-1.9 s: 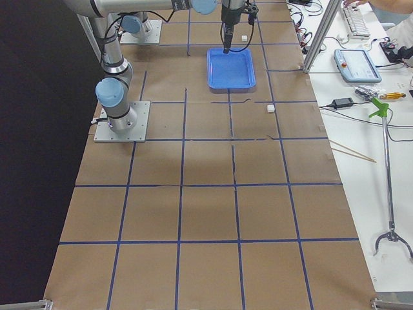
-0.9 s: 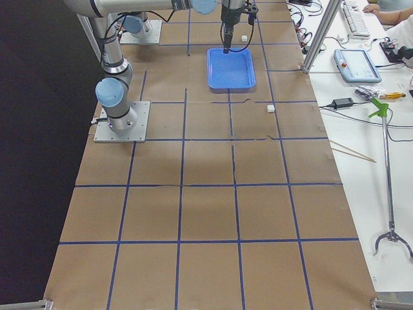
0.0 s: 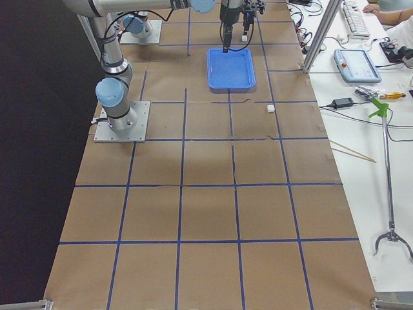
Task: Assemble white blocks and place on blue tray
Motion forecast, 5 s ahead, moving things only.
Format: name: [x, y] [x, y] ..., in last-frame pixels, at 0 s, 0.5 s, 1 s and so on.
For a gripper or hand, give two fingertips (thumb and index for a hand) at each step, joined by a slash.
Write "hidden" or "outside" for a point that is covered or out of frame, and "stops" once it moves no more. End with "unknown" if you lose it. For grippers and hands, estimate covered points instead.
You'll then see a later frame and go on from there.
small white block: [244, 39] hidden hidden [237, 41] [235, 46] [231, 54] [227, 62] [226, 65] stops
robot's left gripper: [243, 25]/[244, 33] [242, 32]/[242, 40] [242, 35]/[243, 38] [241, 32]/[240, 35] [231, 46]/[227, 49] [229, 58]/[223, 58] [228, 61]/[222, 61] [228, 64]/[222, 64] [231, 60]/[220, 60] [225, 28]/[211, 28] [216, 7]/[200, 9]
robot's right gripper: [225, 39]/[225, 52] [222, 44]/[234, 55] [230, 53]/[249, 57] [249, 65]/[269, 64] [268, 75]/[287, 73] [271, 91]/[289, 90] [270, 101]/[286, 99] [268, 107]/[283, 104] [264, 110]/[279, 107] [262, 108]/[277, 106] [264, 104]/[277, 103]

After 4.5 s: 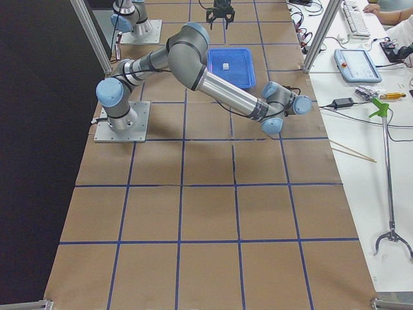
robot's left gripper: [225, 28]/[211, 28] [216, 7]/[200, 9] outside/[216, 1] outside stops
robot's right gripper: [262, 108]/[277, 106] [264, 104]/[277, 103] [266, 105]/[278, 104] [269, 106]/[275, 105] [269, 106]/[275, 105] [273, 100]/[279, 99] [270, 84]/[277, 84] [259, 73]/[266, 73] [245, 69]/[251, 69] [234, 70]/[240, 69] [230, 67]/[236, 67]

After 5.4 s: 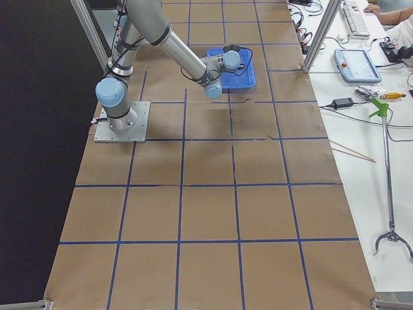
human hand: [368, 11]/[364, 10] [368, 11]/[364, 10] [368, 11]/[364, 10] [368, 11]/[364, 10] [368, 11]/[364, 10] [368, 11]/[364, 10] [368, 9]/[363, 9] [367, 6]/[363, 8] [367, 4]/[362, 7] stops

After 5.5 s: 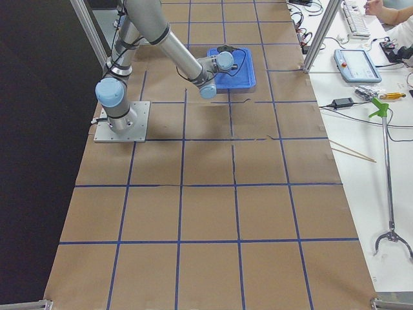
robot's right gripper: [222, 68]/[227, 68] [222, 68]/[227, 68] [222, 68]/[227, 68] [222, 68]/[228, 68] [221, 68]/[228, 68] [219, 67]/[232, 68] [224, 67]/[239, 68] [230, 64]/[245, 67] [234, 63]/[249, 71] [235, 60]/[245, 71] [229, 47]/[232, 60]

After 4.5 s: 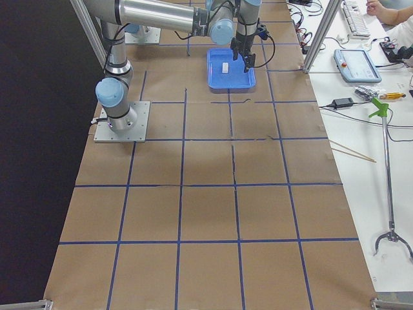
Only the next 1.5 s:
robot's right gripper: [235, 60]/[245, 71] [229, 47]/[232, 60] [226, 43]/[228, 56] [221, 41]/[223, 54]

